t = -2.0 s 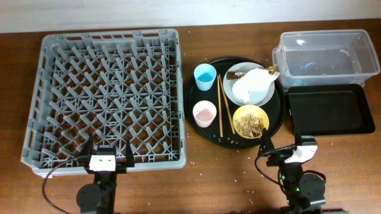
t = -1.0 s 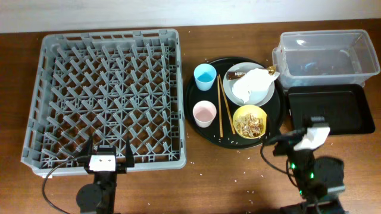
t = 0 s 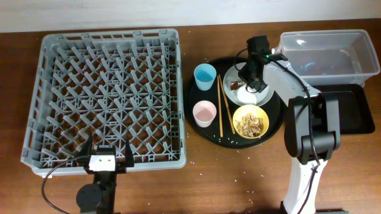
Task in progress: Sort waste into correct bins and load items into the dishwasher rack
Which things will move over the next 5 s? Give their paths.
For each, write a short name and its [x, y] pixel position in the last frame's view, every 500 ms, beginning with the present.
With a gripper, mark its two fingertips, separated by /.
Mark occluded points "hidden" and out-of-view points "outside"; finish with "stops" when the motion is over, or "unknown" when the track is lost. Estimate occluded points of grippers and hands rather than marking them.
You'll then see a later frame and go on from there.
pink cup: [204, 114] [204, 114] [204, 114] [204, 114] [204, 114] [204, 114] [204, 114] [204, 114] [205, 114] [210, 106] [217, 90]
yellow bowl: [251, 122] [251, 122] [251, 122] [251, 122] [278, 96] [308, 95] [325, 93] [322, 94] [277, 114] [257, 124] [257, 124]
crumpled white napkin: [251, 90] [310, 65] hidden [310, 68] hidden [310, 68] stops
brown and gold wrapper: [248, 81] [302, 49] [307, 53] [307, 53] hidden [307, 53] stops
food scraps: [249, 125] [249, 125] [249, 125] [250, 126] [279, 100] [310, 113] [321, 120] stops
robot's right gripper: [250, 80]/[250, 81] [324, 31]/[329, 36] [258, 82]/[280, 91] [230, 118]/[238, 118] [237, 102]/[238, 102] [309, 96]/[309, 96] [340, 89]/[340, 89] [340, 83]/[339, 83] [240, 121]/[240, 121] [218, 99]/[232, 99] [226, 95]/[227, 95]

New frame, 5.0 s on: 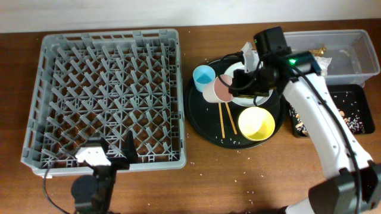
pink cup: [218, 89] [220, 77] [185, 85] [172, 92] [167, 92] [167, 86] [155, 66] [153, 97] [163, 125] [167, 133] [167, 133]
robot's left gripper: [98, 135]/[128, 132] [174, 106]/[176, 85] [181, 104]/[181, 95] [175, 95]/[174, 84] [170, 89]/[169, 81] [175, 98]/[173, 94] [151, 54]/[150, 53] [144, 75]/[160, 71] [155, 129]/[173, 132] [159, 90]/[187, 93] [130, 71]/[155, 65]
robot's right gripper: [229, 92]/[229, 92] [234, 74]/[234, 74] [187, 88]/[188, 88] [182, 93]/[182, 93] [172, 89]/[172, 88] [174, 88]/[177, 87] [204, 80]/[217, 83] [207, 83]/[223, 85] [209, 84]/[225, 87] [211, 70]/[227, 73] [204, 70]/[218, 72]

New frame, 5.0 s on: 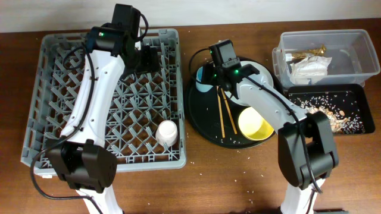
blue cup: [205, 79] [207, 68] [199, 62] [182, 60] [170, 59] [168, 59] [167, 71] [168, 83] [169, 95] [167, 97] [167, 102]
robot's left gripper: [130, 71]/[155, 66] [132, 74]/[156, 68] [176, 66]/[183, 68] [176, 66]/[179, 67] [172, 64]/[174, 64] [168, 59]/[168, 60] [164, 66]/[168, 66] [147, 90]/[164, 94] [159, 88]/[176, 92] [151, 88]/[169, 91] [166, 85]/[189, 87]
robot's right gripper: [204, 72]/[217, 74] [213, 80]/[214, 80] [205, 62]/[205, 62] [176, 61]/[176, 61] [180, 59]/[180, 59] [179, 61]/[179, 61] [206, 57]/[218, 63] [222, 66]/[241, 72] [222, 66]/[241, 72] [223, 66]/[242, 72] [237, 62]/[254, 71]

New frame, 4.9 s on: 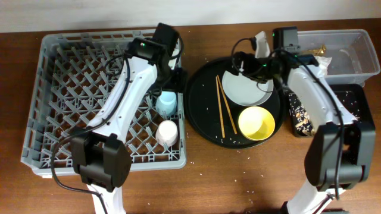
yellow bowl: [257, 124] [258, 125] [236, 108] [147, 41] [161, 60] stops
grey plate: [248, 84] [248, 84] [249, 84] [249, 84] [249, 84] [249, 84] [254, 89] hidden hidden [134, 53] [134, 53]
robot's left gripper: [158, 88]/[182, 90] [236, 121]/[247, 127] [241, 113]/[241, 113] [141, 41]/[141, 41] [156, 60]/[167, 64] [217, 70]/[235, 73] [231, 82]/[231, 82] [122, 29]/[122, 29] [113, 40]/[129, 44] [205, 80]/[226, 86] [214, 100]/[222, 101]
robot's right gripper: [224, 66]/[243, 72] [316, 64]/[331, 84] stops

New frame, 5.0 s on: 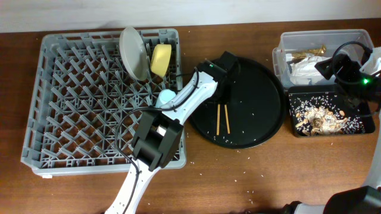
wooden chopstick: [219, 105] [204, 89] [153, 82] [144, 110] [142, 113] [142, 113] [141, 114] stops
wooden chopstick: [225, 103] [225, 103] [225, 103] [225, 103] [225, 103] [210, 83] hidden [148, 117] stops
robot's left gripper: [214, 100]/[222, 101] [215, 79]/[215, 79] [152, 65]/[152, 65] [130, 102]/[149, 101] [217, 104]/[231, 108] [220, 99]/[220, 99] [143, 95]/[143, 95] [117, 82]/[151, 79] [91, 78]/[133, 71] stops
robot's right gripper: [316, 65]/[332, 85] [316, 65]/[332, 85] [316, 65]/[332, 85] [316, 65]/[332, 85] [316, 65]/[332, 85] [316, 65]/[332, 85] [316, 66]/[332, 86] [316, 66]/[333, 86] [272, 70]/[306, 75] [263, 127]/[293, 126] [262, 130]/[292, 128]

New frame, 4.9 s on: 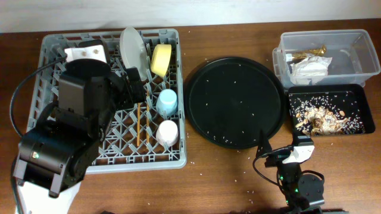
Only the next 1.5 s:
robot's left gripper: [91, 79]/[133, 71] [119, 73]/[154, 71] [99, 133]/[132, 132] [99, 136]/[132, 136]

